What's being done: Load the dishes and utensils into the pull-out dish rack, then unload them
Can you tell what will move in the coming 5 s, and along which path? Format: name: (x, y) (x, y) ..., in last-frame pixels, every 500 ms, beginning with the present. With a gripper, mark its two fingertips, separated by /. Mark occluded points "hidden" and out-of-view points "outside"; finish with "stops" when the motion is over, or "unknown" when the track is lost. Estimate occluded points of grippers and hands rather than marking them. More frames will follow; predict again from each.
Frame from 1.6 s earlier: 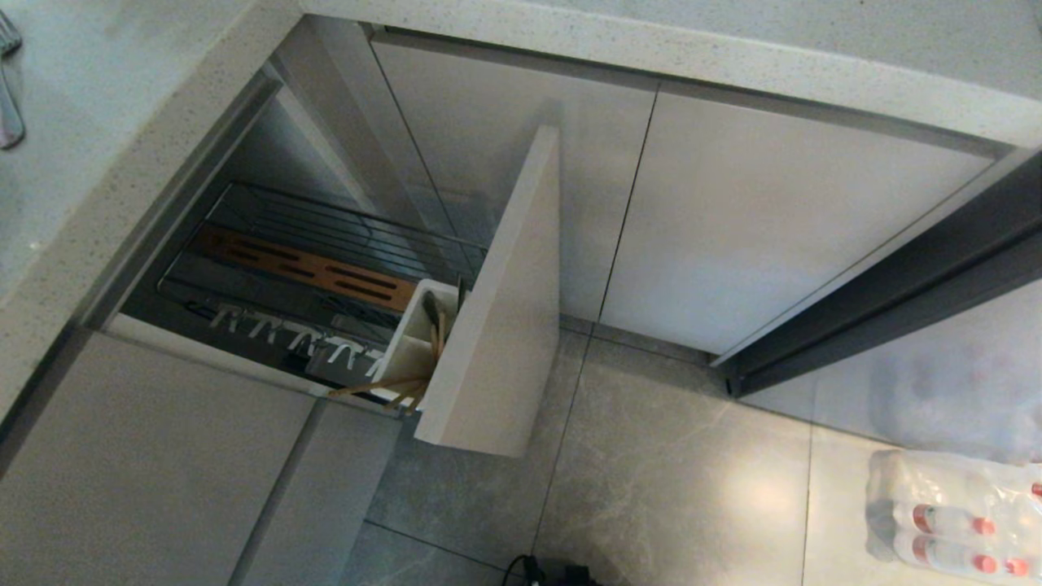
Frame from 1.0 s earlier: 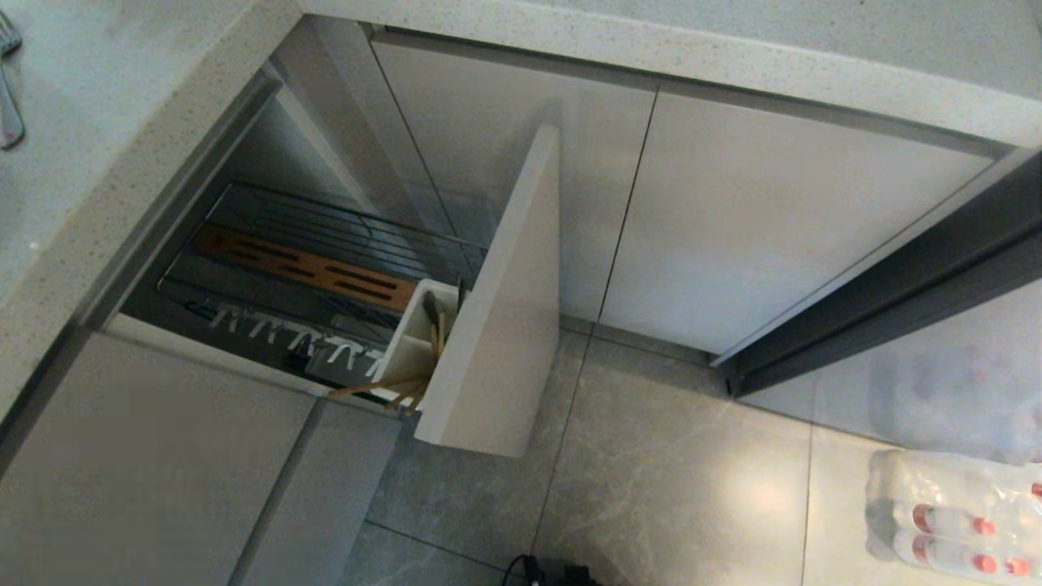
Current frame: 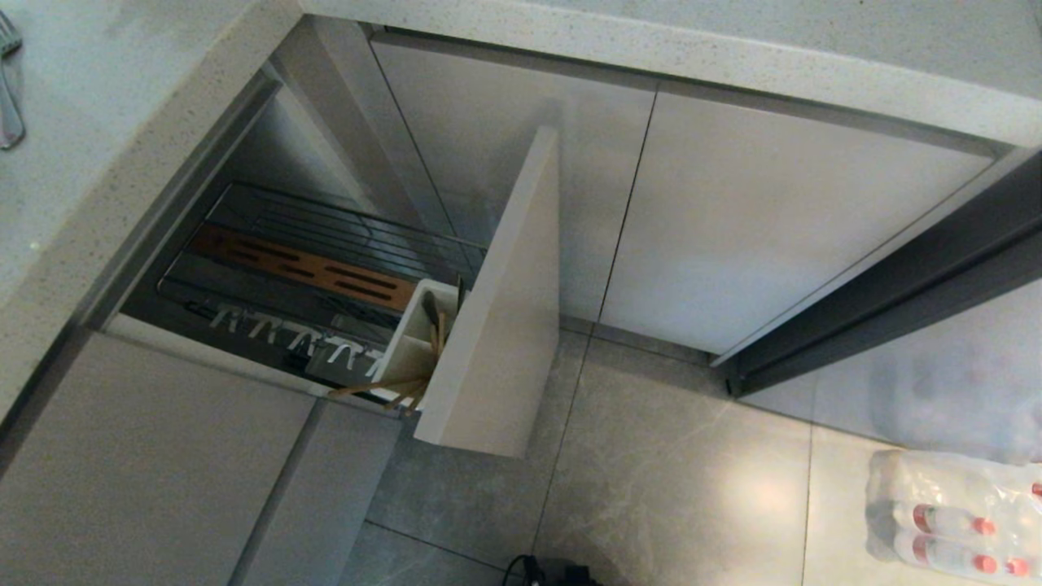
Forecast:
robot's left gripper: outside outside (8, 23)/(9, 21) (308, 263)/(310, 262) (355, 349)/(357, 348) (370, 382)/(373, 381) (356, 405)/(411, 395) (369, 414)/(440, 399) (376, 420)/(449, 401) (376, 424)/(451, 405) (367, 427)/(446, 408)

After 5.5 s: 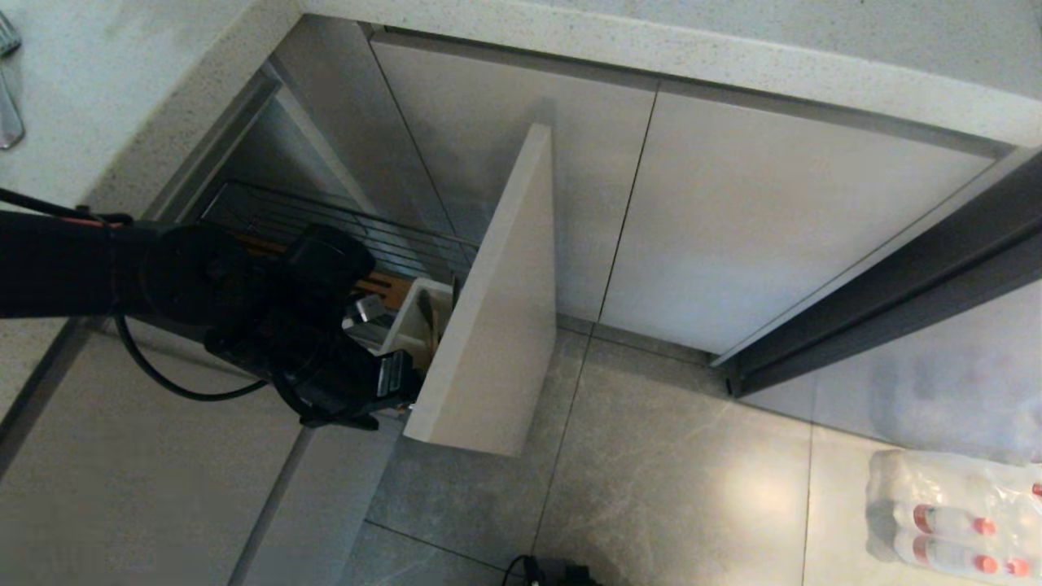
pair of wooden chopsticks: hidden (407, 383) (403, 381) (383, 371) (361, 358) (335, 343) (312, 332) (232, 263) (142, 184) (39, 29) hidden
robot's left gripper: (376, 424)/(436, 409) (402, 418)/(409, 417) (402, 416)/(409, 414) (376, 396)/(383, 394) (339, 380)/(347, 378) (313, 367)/(321, 364) (276, 361)/(285, 358) (194, 347)/(203, 343) outside outside outside

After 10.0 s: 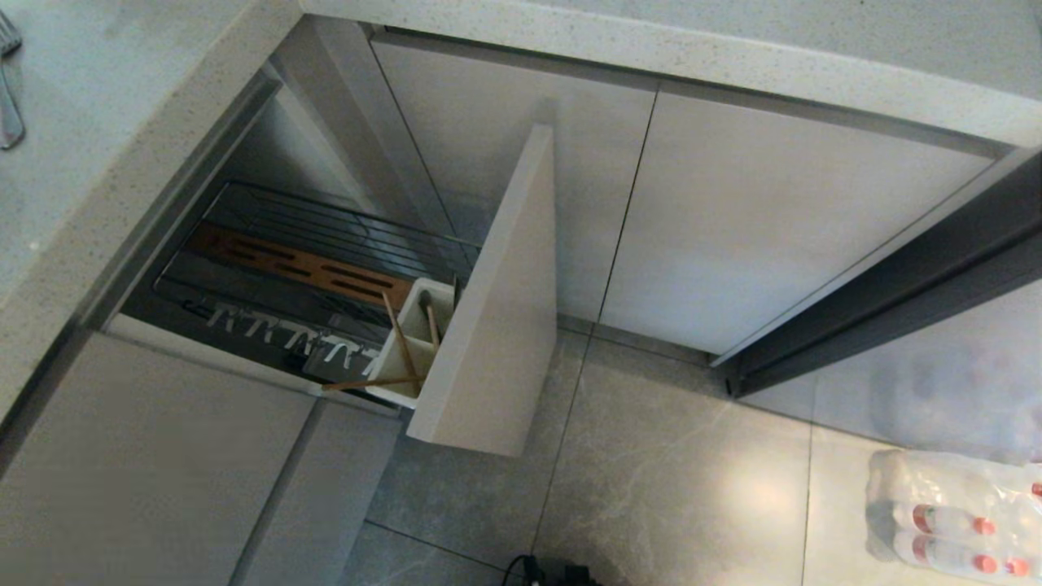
robot's left gripper: outside outside outside outside outside outside (170, 87)/(165, 80) (388, 153)/(388, 150) (477, 239)/(479, 238) (515, 268)/(517, 268) (534, 305)/(536, 305)

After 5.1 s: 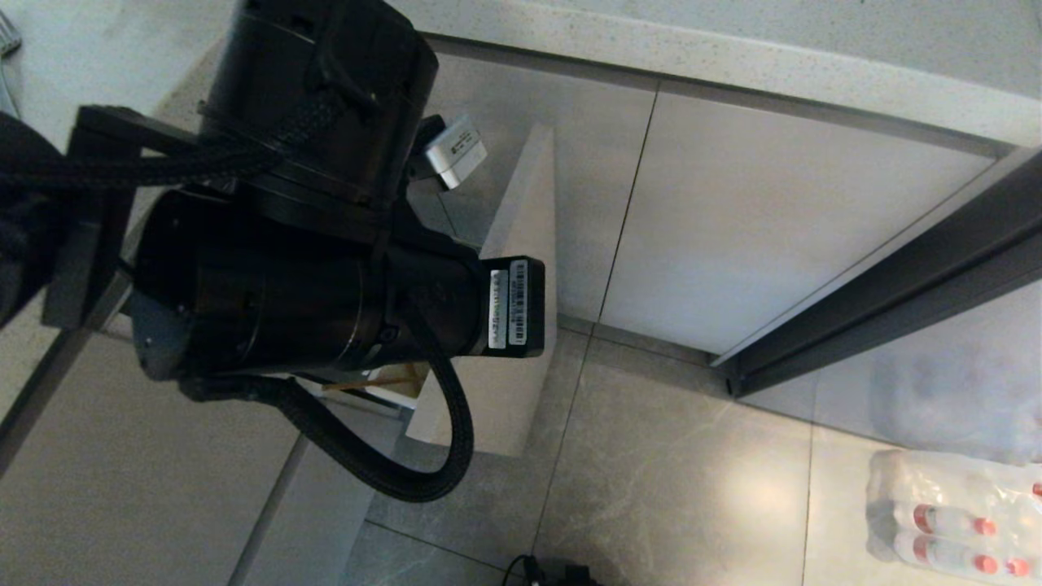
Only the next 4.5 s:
pull-out dish rack drawer: (389, 301) (389, 301) (383, 300) (370, 296) (359, 292) (343, 287) (322, 281) (305, 276) (277, 266) (254, 257)
robot's left gripper: (533, 310)/(536, 310) (521, 314)/(524, 314) (499, 303)/(502, 304) (476, 294)/(479, 294) (454, 295)/(457, 295) (420, 285)/(422, 286) (385, 274)/(388, 274) (348, 260)/(351, 260) (301, 223)/(303, 224) (274, 217)/(277, 217)

